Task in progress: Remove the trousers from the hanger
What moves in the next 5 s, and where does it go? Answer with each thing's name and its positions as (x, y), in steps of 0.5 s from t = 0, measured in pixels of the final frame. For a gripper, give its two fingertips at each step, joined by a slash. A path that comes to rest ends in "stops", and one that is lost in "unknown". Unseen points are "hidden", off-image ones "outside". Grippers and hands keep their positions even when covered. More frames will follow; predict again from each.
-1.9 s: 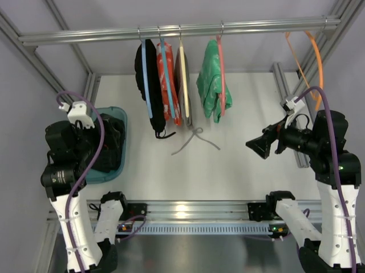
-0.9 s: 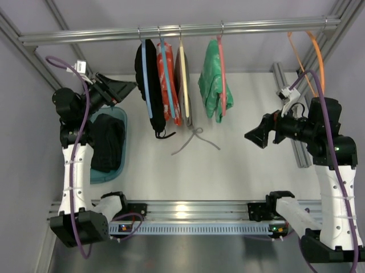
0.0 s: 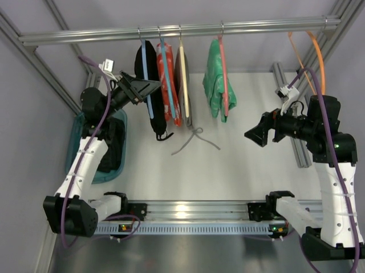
black trousers: (151, 87) (151, 108) (151, 96) (150, 98) (139, 104) (126, 109) (123, 108) (121, 107) (123, 109) (143, 113) (140, 117)
light blue hanger: (146, 76) (141, 72) (142, 67) (141, 75) (129, 87) (119, 93) (115, 93) (114, 92) (117, 94) (134, 98) (137, 101)
robot's left gripper: (157, 85)/(161, 83) (151, 69)/(152, 67) (152, 65)/(152, 64) (153, 75)/(153, 74) (147, 97)/(147, 98) (133, 99)/(134, 100) (130, 97)/(130, 97) (129, 96)/(129, 96) (128, 96)/(129, 96) (115, 104)/(130, 112) (114, 118)/(137, 134)
robot's right gripper: (245, 133)/(261, 125) (245, 133)/(261, 125) (245, 133)/(261, 125) (245, 129)/(260, 120) (229, 111)/(242, 100) (177, 120)/(184, 103) (133, 126)/(139, 114) (119, 130)/(122, 121) (116, 129)/(116, 129) (136, 130)/(136, 130) (143, 133)/(143, 133)

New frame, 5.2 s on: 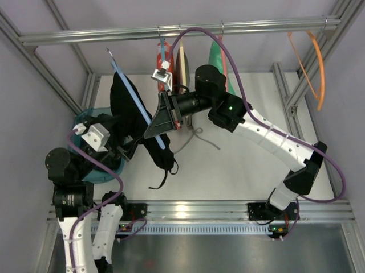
black trousers: (139, 119) (138, 120) (137, 117) (136, 108) (112, 91) (70, 98) (57, 92) (62, 95) (67, 127) (91, 132) (105, 135)
light blue hanger: (137, 103) (133, 105) (136, 104) (146, 100) (150, 99) (149, 104) (147, 106) (148, 104) (151, 101) (156, 104) (179, 95)
robot's left gripper: (121, 115)/(141, 134) (121, 111)/(142, 129) (130, 114)/(131, 114) (120, 101)/(120, 101) (82, 74)/(82, 74) outside outside (3, 11)/(4, 11) (39, 94)/(39, 94) (85, 123)/(85, 122) (85, 137)/(108, 136)
robot's right gripper: (143, 136)/(143, 136) (142, 141)/(142, 141) (141, 142)/(141, 142) (154, 128)/(154, 128) (156, 129)/(156, 129) (153, 135)/(153, 135) (150, 136)/(150, 136) (151, 136)/(151, 136) (155, 134)/(155, 134) (160, 138)/(160, 138) (182, 153)/(182, 153)

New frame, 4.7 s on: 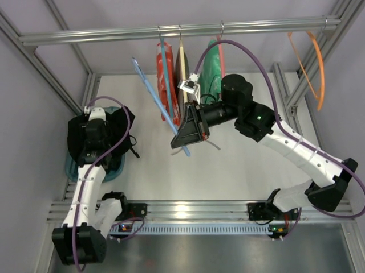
black trousers: (101, 134) (108, 136) (111, 136) stops
light blue hanger: (160, 105) (194, 87) (243, 87) (273, 96) (252, 100) (260, 85) (277, 65) (282, 64) (286, 66) (290, 68) (290, 67)
robot's left gripper: (86, 138)/(98, 137) (87, 122)/(110, 121) (97, 112)/(120, 112) (101, 107)/(124, 108) (100, 106)/(123, 108) (100, 106)/(123, 107) (98, 106)/(122, 107) (97, 107)/(121, 109) (97, 108)/(121, 110) (98, 109)/(121, 111) (99, 112)/(122, 113)
robot's right gripper: (170, 145)/(170, 145) (197, 151)/(197, 151) (244, 141)/(244, 141) (249, 165)/(249, 165) (237, 136)/(237, 136) (254, 103)/(254, 103) (267, 81)/(267, 81) (276, 77)/(276, 77) (278, 80)/(277, 82) (286, 78)/(284, 92) (291, 85)/(299, 100)

